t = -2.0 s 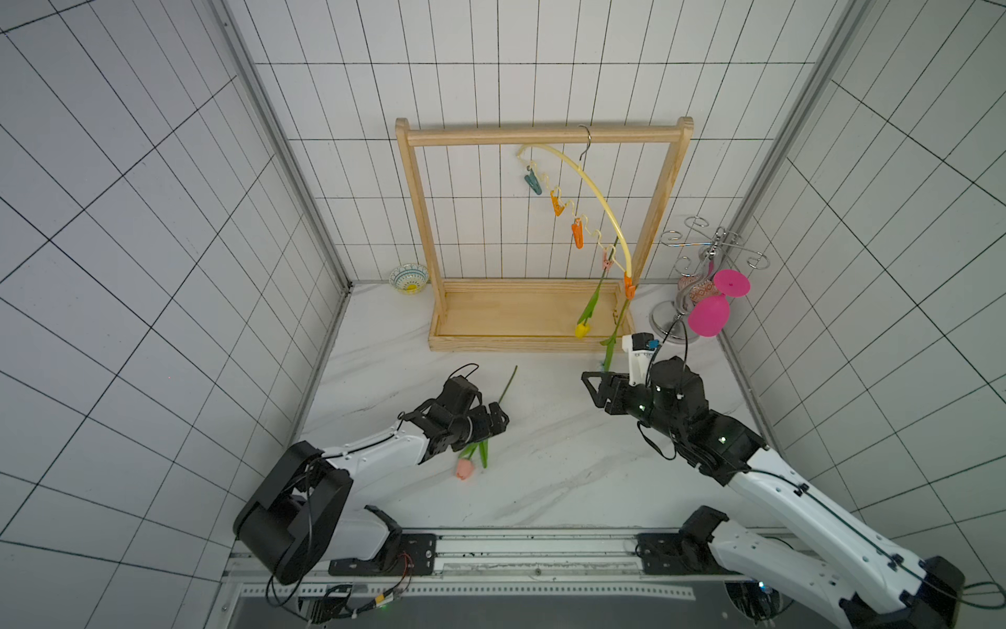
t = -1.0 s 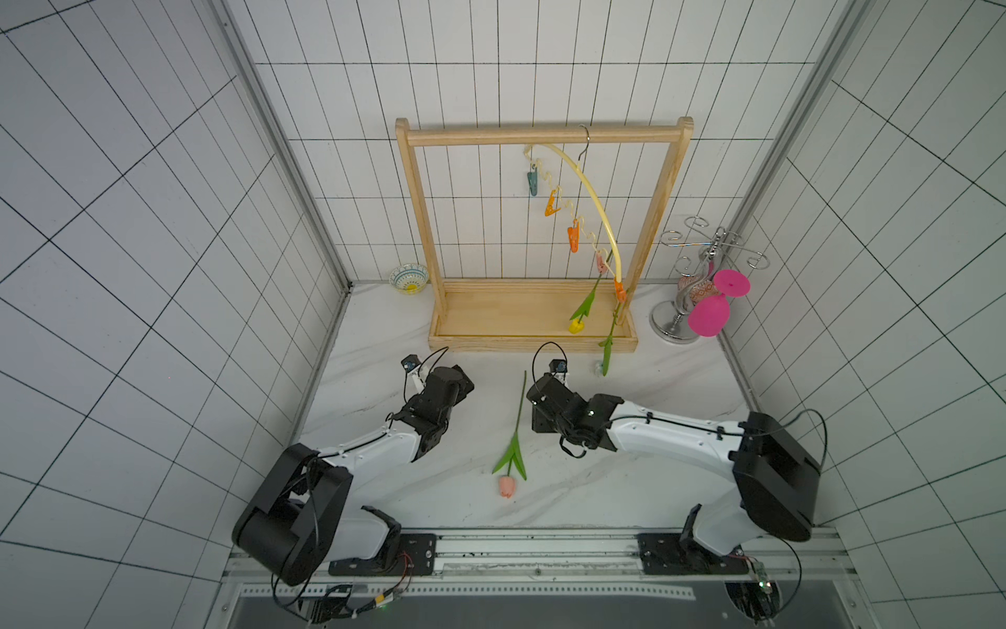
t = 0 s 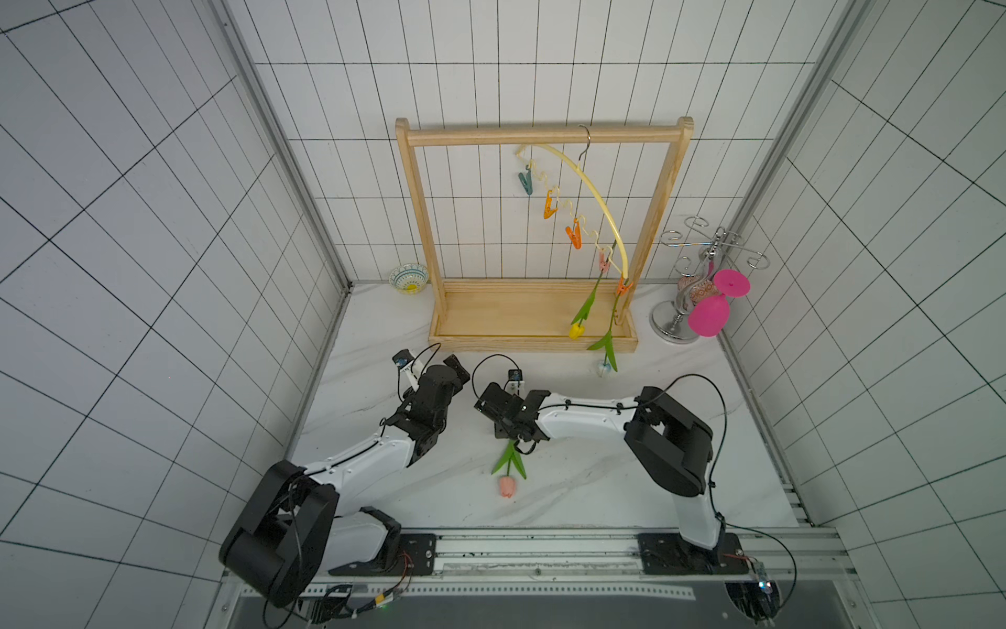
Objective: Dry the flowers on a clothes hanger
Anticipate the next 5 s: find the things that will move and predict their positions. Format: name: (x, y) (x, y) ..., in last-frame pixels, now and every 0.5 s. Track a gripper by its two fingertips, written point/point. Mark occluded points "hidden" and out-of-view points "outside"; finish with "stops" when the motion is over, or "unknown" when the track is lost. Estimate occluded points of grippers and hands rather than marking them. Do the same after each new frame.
pink tulip: (514, 443) (520, 442) (533, 409) (552, 371) (574, 350) (585, 321) (585, 314) (584, 313) (582, 312) stops
robot's left gripper: (424, 381)/(453, 358) (424, 381)/(453, 358) (424, 381)/(452, 358) (437, 377)/(467, 359) (479, 321)/(505, 315) (529, 244)/(553, 245) (551, 240)/(577, 242) (555, 228)/(579, 230) (560, 224)/(574, 224) (562, 230)/(571, 231) (552, 223)/(571, 225)
robot's right gripper: (507, 421)/(521, 420) (518, 416)/(519, 416) (527, 384)/(528, 384) (550, 346)/(551, 346) (577, 322)/(578, 323) (590, 297)/(591, 297) (589, 292)/(590, 292) (586, 291)/(587, 292) (584, 288)/(585, 288) stops

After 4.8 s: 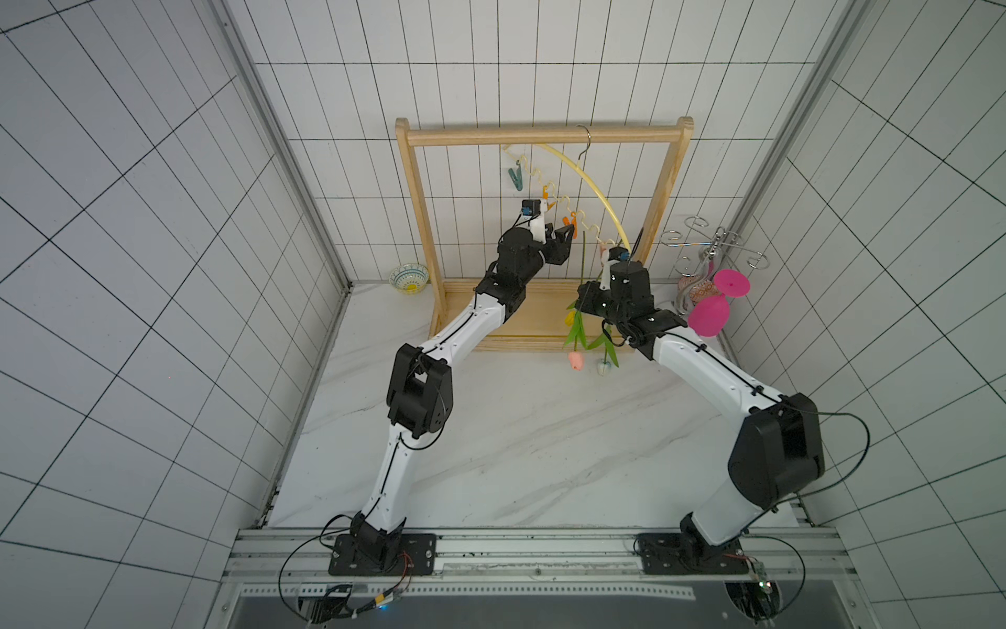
robot's right gripper: (581, 288)/(582, 288) (579, 279)/(580, 279) (579, 279)/(580, 279) (579, 279)/(580, 279) (579, 279)/(580, 279) (580, 279)/(581, 279) (570, 277)/(570, 277) (564, 276)/(565, 276) (574, 265)/(574, 266) (577, 277)/(578, 278) (582, 285)/(582, 286)

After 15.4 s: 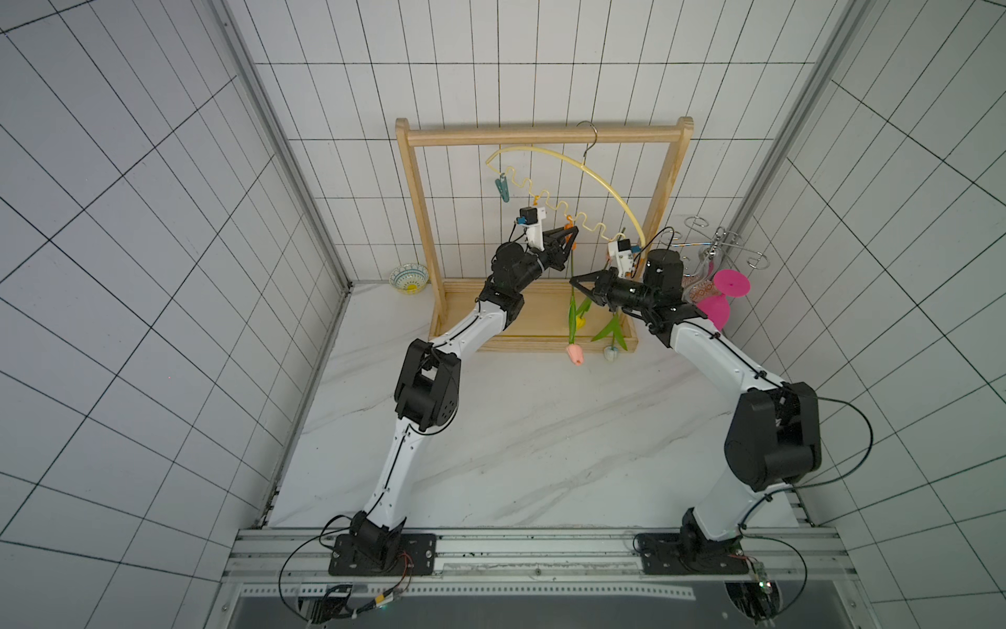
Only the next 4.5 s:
pink tulip: (572, 307) (568, 301) (569, 294) (569, 291) (573, 284) (587, 240) (559, 271) (572, 290) (563, 280) (579, 282)
dark orange clothespin: (571, 236) (568, 234) (573, 227) (576, 226) (581, 226) (596, 215) (571, 226) (577, 231) (581, 230) (585, 230)
yellow clothes hanger: (577, 195) (576, 195) (580, 193) (583, 192) (587, 192) (600, 199) (585, 204) stops
robot's left gripper: (574, 229)/(580, 230) (572, 229)/(577, 231) (568, 229)/(576, 231) (562, 244)/(577, 248) (539, 253)/(554, 255) (521, 261)/(545, 262) (462, 299)/(500, 296) (386, 343)/(426, 335) (375, 361)/(414, 351) (368, 371)/(405, 359)
robot's right gripper: (573, 278)/(573, 279) (570, 273)/(570, 273) (567, 268)/(568, 269) (572, 264)/(573, 265) (575, 267)/(577, 271) (591, 276)/(599, 286) (622, 330)/(645, 337) (662, 371)/(698, 377) (669, 363)/(709, 373) (670, 362)/(709, 373)

